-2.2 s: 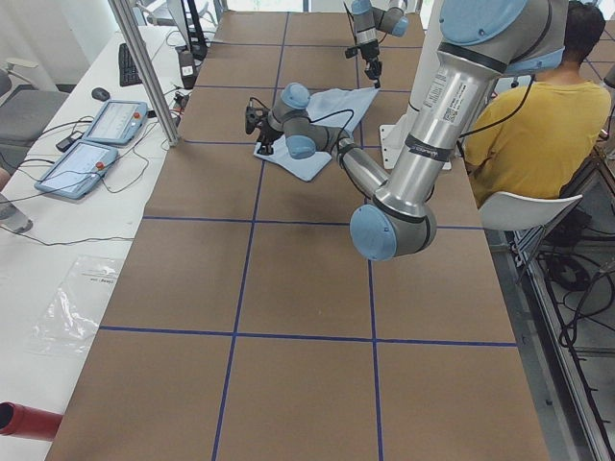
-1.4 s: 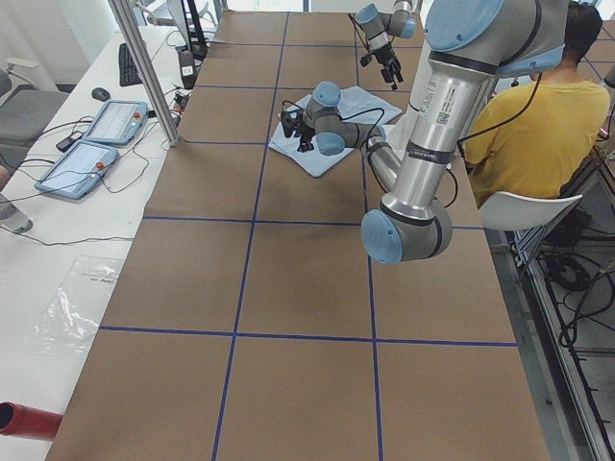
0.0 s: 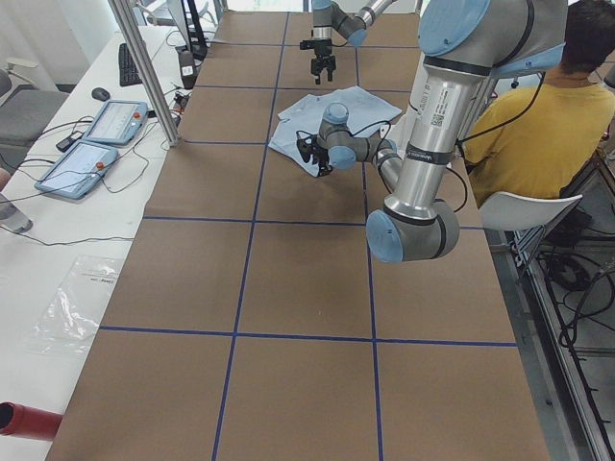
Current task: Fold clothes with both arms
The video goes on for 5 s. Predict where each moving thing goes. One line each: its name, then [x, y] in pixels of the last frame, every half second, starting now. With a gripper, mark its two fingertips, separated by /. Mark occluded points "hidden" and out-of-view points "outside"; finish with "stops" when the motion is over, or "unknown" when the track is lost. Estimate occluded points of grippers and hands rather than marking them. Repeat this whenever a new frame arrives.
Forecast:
light blue shirt: [332, 127] [332, 127] [329, 128] [317, 137] [297, 150] [289, 155] stops
robot's left gripper: [319, 176]/[314, 164] [319, 177]/[315, 167] [315, 177]/[315, 177] [270, 180]/[270, 180] [216, 178]/[216, 178] [213, 173]/[213, 168] [222, 171]/[221, 161] [223, 172]/[222, 162] stops
robot's right gripper: [318, 85]/[329, 82] [313, 84]/[324, 81] [308, 82]/[319, 80] [306, 83]/[318, 81] [306, 84]/[317, 82] [308, 94]/[318, 92] [323, 116]/[334, 114] [337, 132]/[349, 127] [343, 137]/[355, 132] [344, 138]/[354, 134] [346, 138]/[350, 136]

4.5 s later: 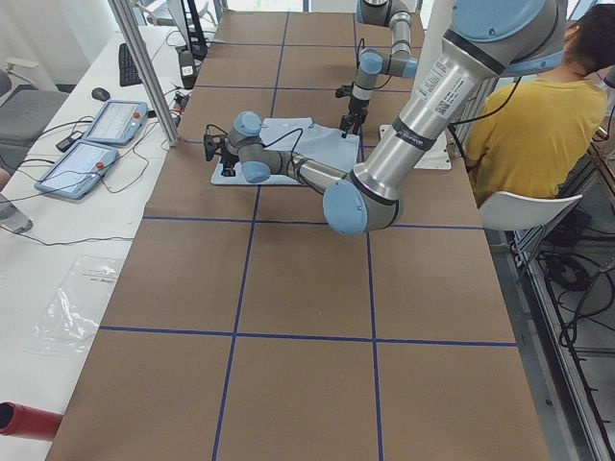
robot's left gripper: [224, 175]/[222, 164] [224, 176]/[223, 164] [226, 175]/[225, 164] [249, 171]/[246, 159] [294, 170]/[290, 158] [328, 173]/[322, 162] [343, 185]/[336, 174] [353, 188]/[346, 177] [356, 188]/[349, 177] stops

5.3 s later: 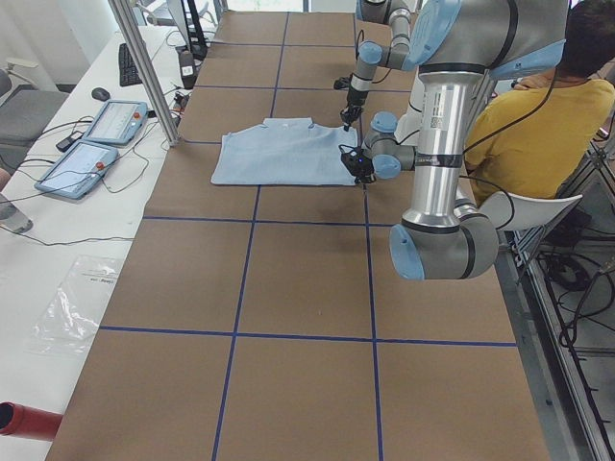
light blue shirt: [285, 155] [285, 153] [286, 151] [286, 148] [279, 150] [271, 151] [264, 152] [259, 153] [256, 153] stops
robot's left gripper: [357, 183]/[355, 181] [356, 172]/[356, 172] [360, 139]/[360, 139] [346, 123]/[346, 123] [305, 136]/[305, 136] [272, 149]/[272, 149] [245, 164]/[245, 164] [232, 178]/[232, 178] [228, 175]/[228, 175] [225, 173]/[225, 173] [221, 176]/[221, 176]
robot's right gripper: [346, 131]/[346, 131] [346, 130]/[346, 130] [347, 114]/[347, 114] [337, 102]/[337, 102] [300, 102]/[301, 102] [269, 120]/[270, 120] [252, 130]/[252, 130] [243, 131]/[243, 131] [241, 131]/[241, 131] stops

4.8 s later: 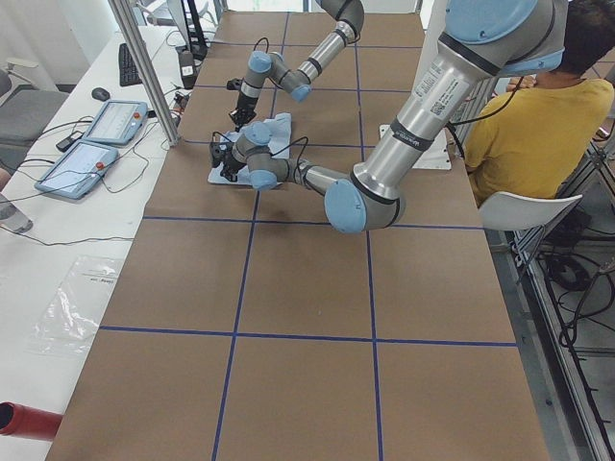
robot's left gripper: [223, 175]/[223, 175] [220, 176]/[220, 176] [216, 185]/[215, 176] [190, 202]/[192, 193] [174, 234]/[179, 224] [167, 254]/[177, 239] [195, 260]/[211, 237] [230, 260]/[246, 232] [243, 265]/[258, 237] [242, 262]/[258, 234] [248, 246]/[264, 219]
robot's right gripper: [238, 132]/[238, 132] [234, 131]/[237, 130] [223, 122]/[238, 119] [224, 105]/[237, 100] [234, 71]/[241, 62] [246, 29]/[250, 20] [271, 10]/[273, 1] [281, 8]/[281, 0] [287, 7]/[287, 0] [290, 9]/[289, 4] [291, 12]/[289, 7]

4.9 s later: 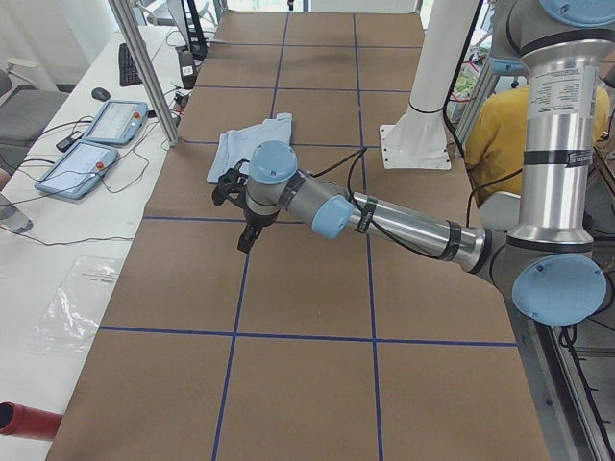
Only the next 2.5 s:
robot's left gripper: [247, 248]/[263, 220] [246, 243]/[263, 216] [243, 235]/[260, 208] [246, 243]/[262, 216] stops

